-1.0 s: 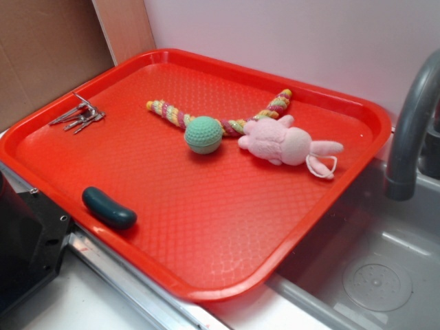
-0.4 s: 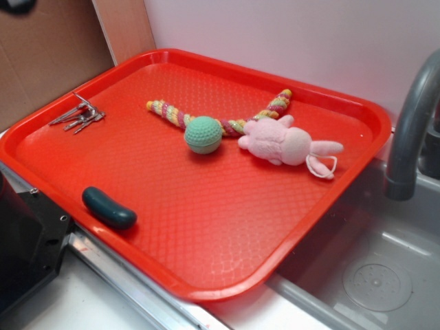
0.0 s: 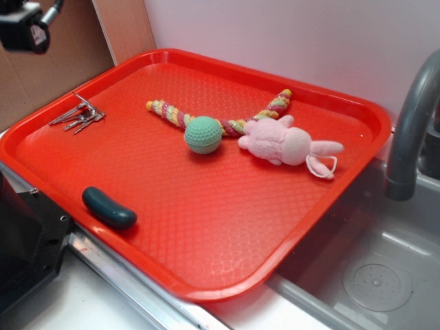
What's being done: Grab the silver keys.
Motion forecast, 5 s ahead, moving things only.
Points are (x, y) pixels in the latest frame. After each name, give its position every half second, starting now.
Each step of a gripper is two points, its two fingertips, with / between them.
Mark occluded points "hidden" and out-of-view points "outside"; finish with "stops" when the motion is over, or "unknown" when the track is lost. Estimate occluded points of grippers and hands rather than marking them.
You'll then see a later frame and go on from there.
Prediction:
black robot gripper: (0, 62)/(7, 49) (0, 63)/(3, 50) (0, 71)/(20, 57) (24, 91)/(64, 78) (56, 104)/(96, 93) (70, 105)/(107, 95) (74, 108)/(108, 99) (82, 115)/(110, 109) (102, 118)/(109, 117) (97, 121)/(102, 120) (90, 123)/(95, 122)

